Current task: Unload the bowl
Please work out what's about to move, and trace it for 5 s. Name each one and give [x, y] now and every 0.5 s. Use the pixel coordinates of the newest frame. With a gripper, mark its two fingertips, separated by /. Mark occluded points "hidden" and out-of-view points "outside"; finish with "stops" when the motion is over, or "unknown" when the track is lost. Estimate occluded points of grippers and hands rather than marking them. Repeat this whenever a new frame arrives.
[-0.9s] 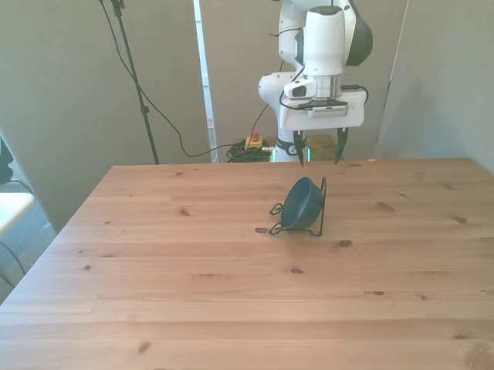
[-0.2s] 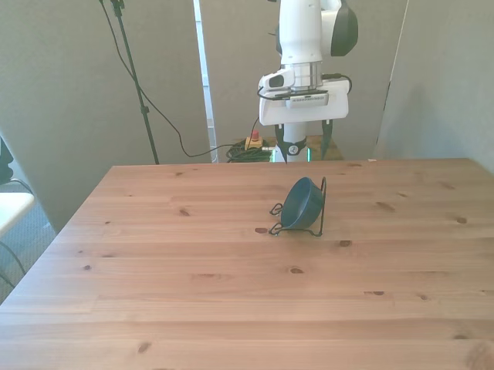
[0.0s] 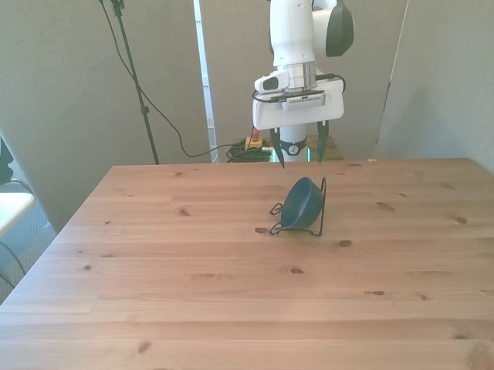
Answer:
blue bowl: [302, 203] [302, 203] [302, 203] [302, 203] [302, 203] [301, 199] [297, 188] [295, 172] [302, 173] [297, 180] [297, 182]
gripper: [285, 164]/[318, 159] [300, 187]/[330, 173] [308, 193]/[334, 172] [307, 193]/[330, 173] [312, 189]/[326, 177] [315, 187]/[319, 184] [314, 181]/[314, 181] [311, 157]/[311, 157] [317, 161]/[317, 161] [315, 171]/[315, 171] [315, 177]/[315, 177]

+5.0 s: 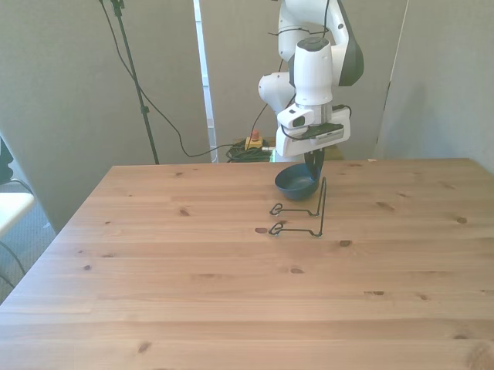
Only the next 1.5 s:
gripper: [315, 177]/[315, 177] [312, 183]/[316, 181] [297, 176]/[316, 173] [287, 145]/[317, 145]

